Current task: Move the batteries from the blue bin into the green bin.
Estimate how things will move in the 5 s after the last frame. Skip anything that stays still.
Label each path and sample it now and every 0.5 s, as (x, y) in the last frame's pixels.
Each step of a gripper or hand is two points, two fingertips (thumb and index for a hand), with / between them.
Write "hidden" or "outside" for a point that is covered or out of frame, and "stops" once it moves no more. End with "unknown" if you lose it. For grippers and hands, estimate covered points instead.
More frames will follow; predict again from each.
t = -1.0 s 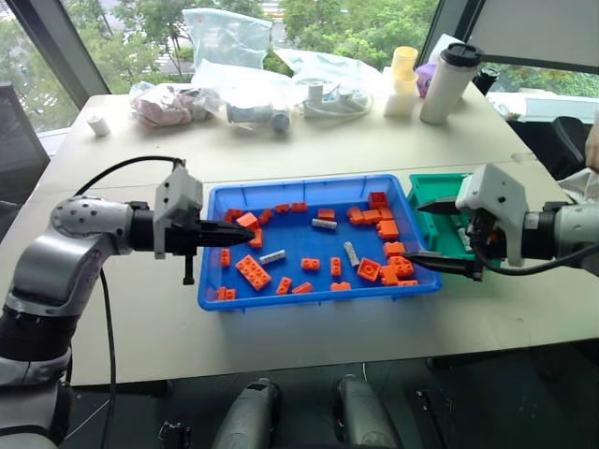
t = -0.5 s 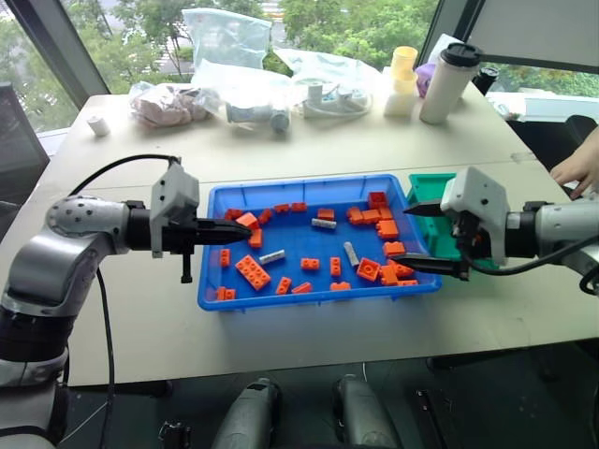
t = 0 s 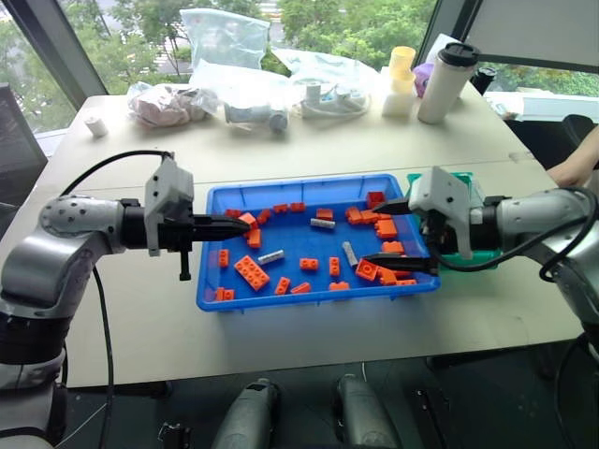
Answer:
gray battery: (271, 257) (271, 257) (268, 258) (306, 214) (449, 207) (449, 218) hidden hidden hidden (455, 219) (455, 219)
gray battery: (323, 224) hidden hidden hidden (323, 224) (323, 224) (323, 224) (318, 226) (347, 214) (460, 207) (458, 242)
left gripper: (250, 225)/(250, 229) (243, 225)/(243, 229) (241, 230)/(241, 234) (255, 239)/(255, 243) (270, 240)/(270, 243) (272, 239)/(272, 243) (268, 243)/(268, 246) (265, 243)/(265, 247) (267, 243)/(267, 247) (273, 243)/(273, 246) (276, 242)/(276, 246)
right gripper: (372, 210)/(362, 257) (283, 230)/(282, 271) (272, 249)/(270, 265) (308, 209)/(299, 217) (456, 205)/(448, 214) (404, 164)/(375, 195) (332, 213)/(314, 244) (324, 219)/(309, 241) (352, 210)/(346, 220) (458, 192)/(446, 205) (412, 191)/(385, 218)
human hand: (558, 188)/(542, 182) (565, 196)/(548, 186) (563, 195)/(542, 181) (572, 202)/(552, 185) (566, 195)/(545, 181) (564, 183)/(547, 176) (584, 185)/(553, 179) (594, 182)/(560, 176) (591, 179)/(558, 176) (589, 179)/(558, 177) (581, 178)/(554, 175)

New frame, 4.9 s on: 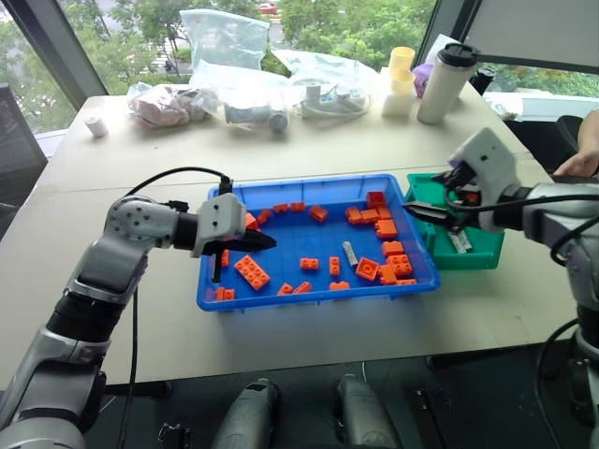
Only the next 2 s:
gray battery: (351, 254) (351, 253) (351, 251) (448, 202) (456, 233)
right gripper: (431, 179)/(402, 206) (355, 229)/(336, 253) (351, 240)/(343, 253) (444, 193)/(439, 204) (454, 187)/(428, 213)
human hand: (580, 178)/(553, 175) (582, 178)/(557, 177) (580, 178)/(555, 177) (588, 183)/(569, 184) (581, 183)/(560, 178)

